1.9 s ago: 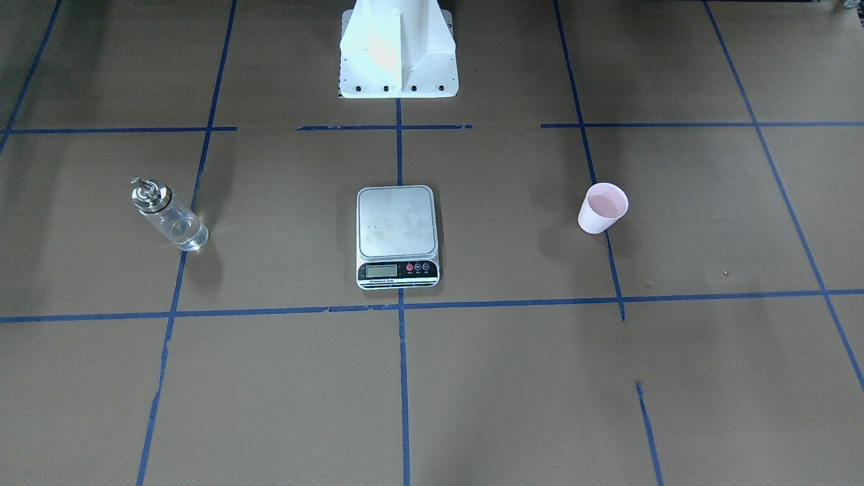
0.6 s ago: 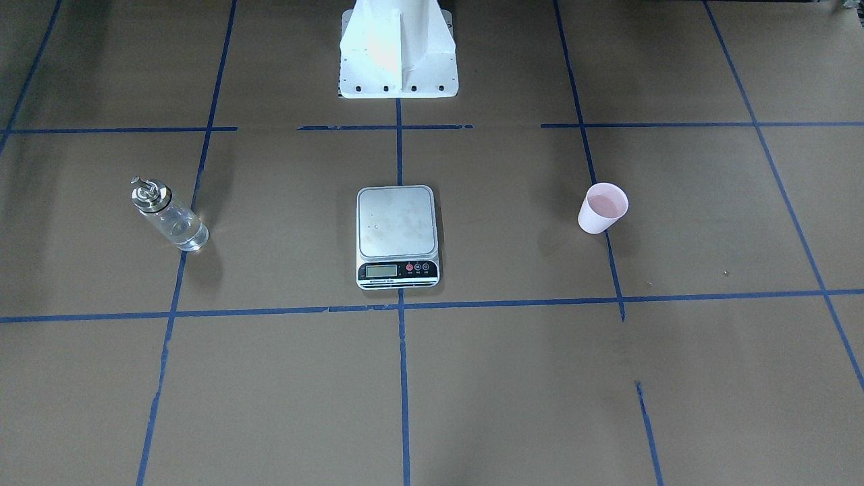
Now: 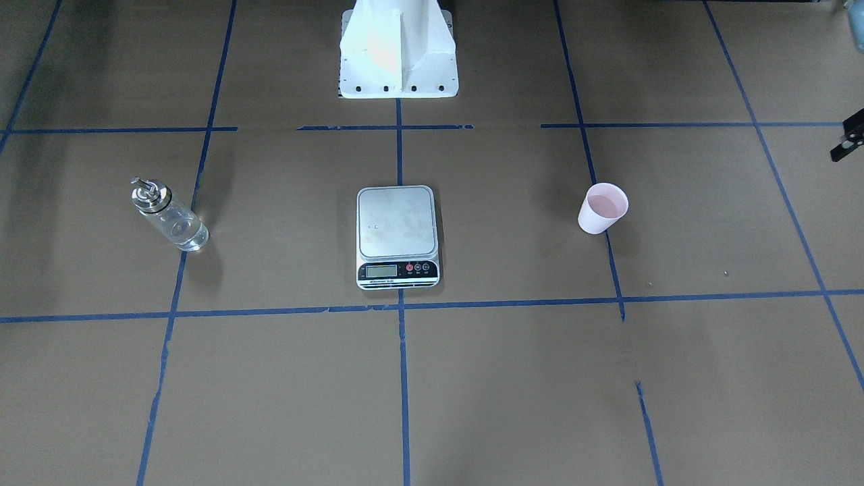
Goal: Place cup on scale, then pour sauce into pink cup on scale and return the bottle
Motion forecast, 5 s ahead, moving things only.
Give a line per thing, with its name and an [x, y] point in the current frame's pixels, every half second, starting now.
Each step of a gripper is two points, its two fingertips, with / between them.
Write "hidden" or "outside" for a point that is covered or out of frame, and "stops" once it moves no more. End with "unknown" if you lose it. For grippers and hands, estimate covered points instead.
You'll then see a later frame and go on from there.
pink cup: [602, 208] [602, 208] [602, 208] [602, 208] [602, 208] [602, 209] [602, 209] [580, 207] [525, 202] [447, 203] [400, 205]
robot's left gripper: [850, 186]/[799, 168] [716, 204]/[671, 191] [667, 213]/[622, 203] [656, 213]/[611, 205] [648, 209]/[604, 202] [637, 210]/[605, 205] [625, 211]/[612, 209] [614, 211]/[613, 211] [545, 201]/[543, 201] [447, 197]/[445, 197] [418, 197]/[416, 198]

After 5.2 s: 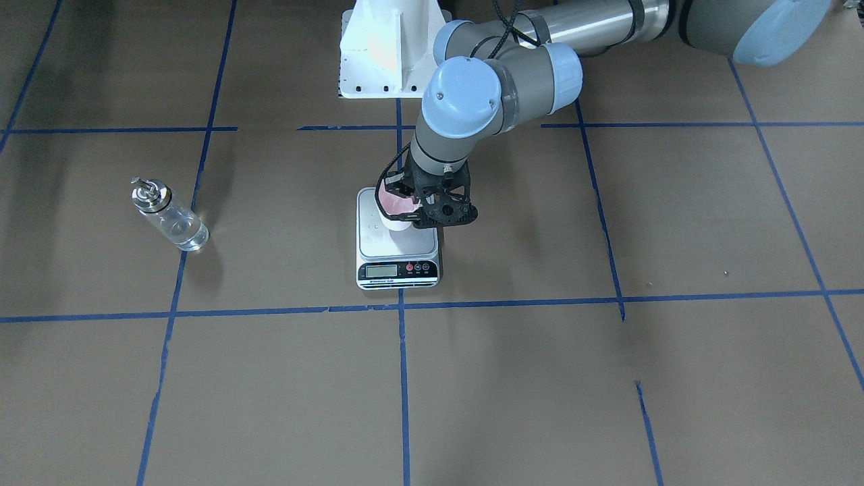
robot's left gripper: [416, 198]/[414, 198] [414, 205]/[412, 206] [414, 205]/[411, 206] [415, 203]/[407, 203] [439, 187]/[410, 186] [456, 180]/[425, 178] [460, 183]/[429, 181] [463, 185]/[432, 183] [488, 196]/[456, 195] [529, 206]/[497, 203] [560, 209]/[523, 205]
robot's right gripper: outside outside outside outside outside [24, 219]/outside [105, 170]/[62, 190] [191, 160]/[148, 176] [199, 179]/[153, 190] [209, 185]/[163, 193] [203, 190]/[156, 195]

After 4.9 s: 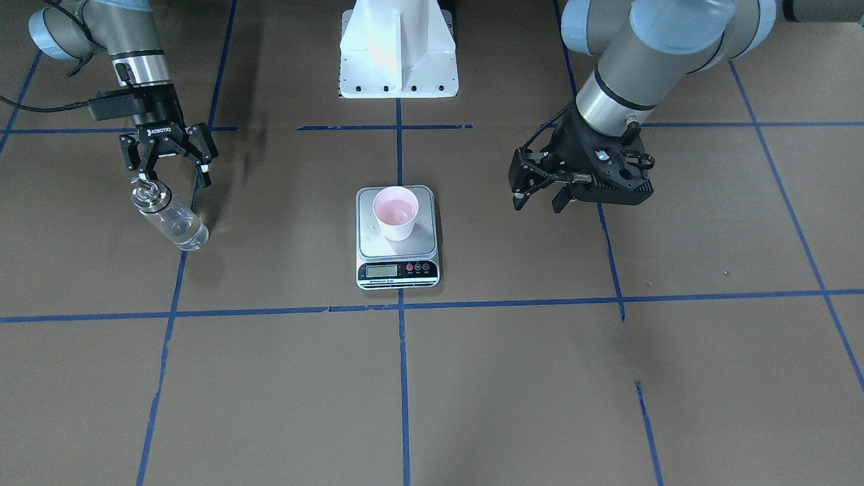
robot's left gripper: [550, 208]/[516, 205] [576, 209]/[535, 205] [592, 203]/[537, 197] [596, 201]/[542, 195] [602, 197]/[547, 191] [605, 195]/[551, 190] [605, 194]/[551, 189] [606, 190]/[551, 185] stops
robot's right gripper: [206, 188]/[160, 194] [196, 195]/[148, 199] [192, 198]/[143, 202] [197, 206]/[149, 209] [194, 209]/[145, 211] [195, 212]/[146, 214] [201, 214]/[151, 216] [201, 215]/[151, 217] [208, 216]/[158, 219] [209, 219]/[158, 221] [201, 225]/[149, 227]

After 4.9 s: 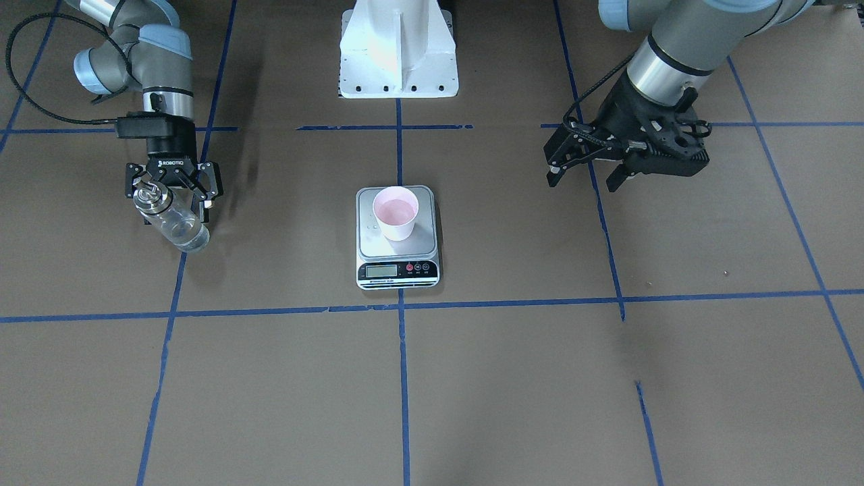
clear bottle with metal spout: [173, 217] [170, 217] [171, 219] [184, 225] [211, 222] [242, 212] [261, 207] [277, 204] [294, 200] [303, 207] [309, 213]
robot's left gripper: [606, 188]/[551, 182] [607, 185]/[552, 179] [608, 183]/[553, 178] [608, 181]/[553, 175] [608, 179]/[553, 173] [609, 175]/[554, 169] [618, 167]/[563, 160] [628, 153]/[573, 146] stops
robot's right gripper: [204, 223]/[152, 225] [197, 230]/[147, 231] [190, 237]/[153, 238] [206, 244]/[166, 245] [231, 244]/[189, 244] [266, 231]/[225, 231] [294, 219]/[258, 217] [307, 215]/[278, 210] [302, 217]/[280, 212] [310, 224]/[293, 219] [307, 232]/[299, 227]

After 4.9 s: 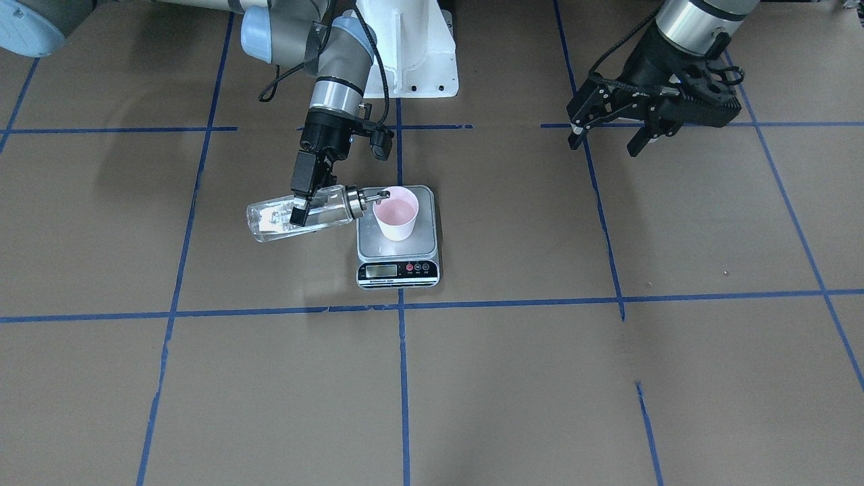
clear bottle with metal spout: [309, 213] [308, 213] [307, 213] [306, 213] [305, 213] [304, 212] [301, 211] [297, 210] [291, 213] [288, 211] [270, 212]
robot's right gripper: [308, 231]/[298, 226] [303, 235]/[300, 230] [300, 235]/[304, 228] [298, 233]/[307, 226] [296, 232]/[307, 224] [294, 233]/[306, 225] [294, 231]/[305, 222] [291, 229]/[297, 219] [289, 234]/[282, 224] [293, 233]/[270, 224] [292, 232]/[254, 224]

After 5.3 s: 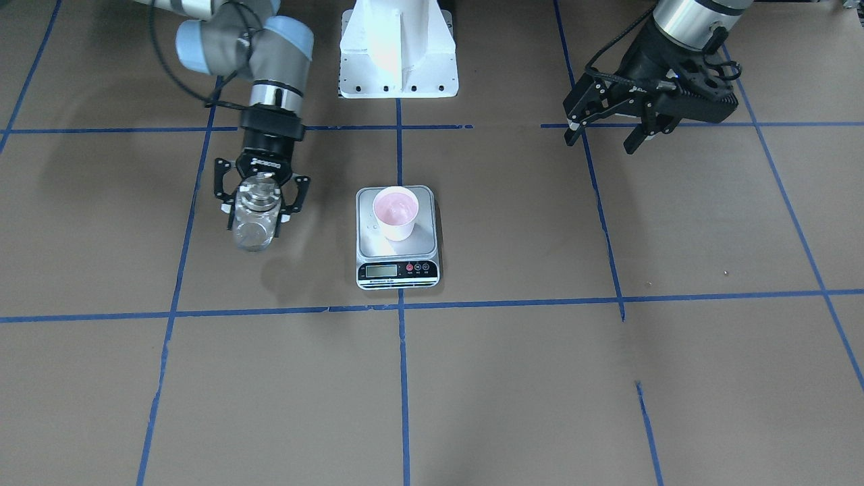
clear bottle with metal spout: [257, 213] [209, 216] [182, 218] [175, 219] [177, 219] stops
robot's left gripper: [624, 150]/[569, 141] [623, 150]/[568, 141] [622, 148]/[567, 139] [621, 143]/[565, 133] [621, 141]/[565, 131] [621, 140]/[566, 130] stops
robot's right gripper: [274, 237]/[234, 231] [223, 240]/[184, 236] [197, 239]/[160, 237] [195, 238]/[158, 236] [198, 238]/[161, 236] [199, 239]/[162, 237] [200, 239]/[164, 237] [202, 239]/[165, 237] [213, 233]/[161, 231] [212, 221]/[161, 221] [208, 197]/[156, 198]

